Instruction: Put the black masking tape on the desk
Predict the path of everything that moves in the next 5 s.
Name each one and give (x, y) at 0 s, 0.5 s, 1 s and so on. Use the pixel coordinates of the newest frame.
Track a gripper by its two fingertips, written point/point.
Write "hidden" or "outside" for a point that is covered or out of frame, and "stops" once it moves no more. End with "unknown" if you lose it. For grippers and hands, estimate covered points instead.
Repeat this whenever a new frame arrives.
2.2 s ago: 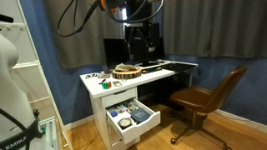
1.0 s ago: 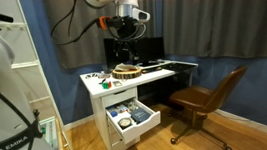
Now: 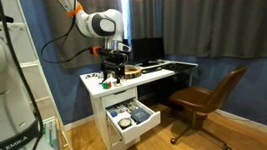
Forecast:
gripper: (118, 83)/(107, 80) (120, 84)/(108, 83) (122, 90)/(109, 91) (119, 100)/(106, 101) (126, 109)/(114, 112) (127, 111)/(116, 114) (130, 113)/(118, 116) (131, 117)/(120, 120) (133, 121)/(124, 123) (132, 124)/(128, 125) (132, 122)/(130, 122)

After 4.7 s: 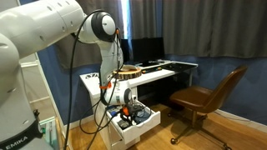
black masking tape roll: (124, 124) (125, 121) (122, 109) (121, 105) (124, 100) (130, 86) (132, 75) (130, 75) (132, 76) (132, 79) (130, 80)
gripper: (131, 124)/(129, 124) (132, 120)/(131, 120) (129, 108)/(128, 108) (128, 103)/(126, 103) (131, 102)/(129, 102) (136, 85)/(135, 85) (137, 74)/(136, 74) (136, 75)/(134, 75) (137, 76)/(136, 76) (137, 79)/(136, 79) (134, 81)/(133, 81)

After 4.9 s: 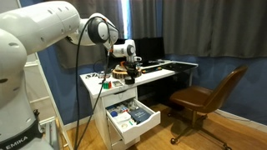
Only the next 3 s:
gripper: (134, 81)/(133, 81) (132, 80)/(131, 80) (133, 79)/(129, 79) (138, 71)/(130, 71) (132, 67)/(124, 69) (126, 70)/(118, 72) (122, 72)/(112, 74)

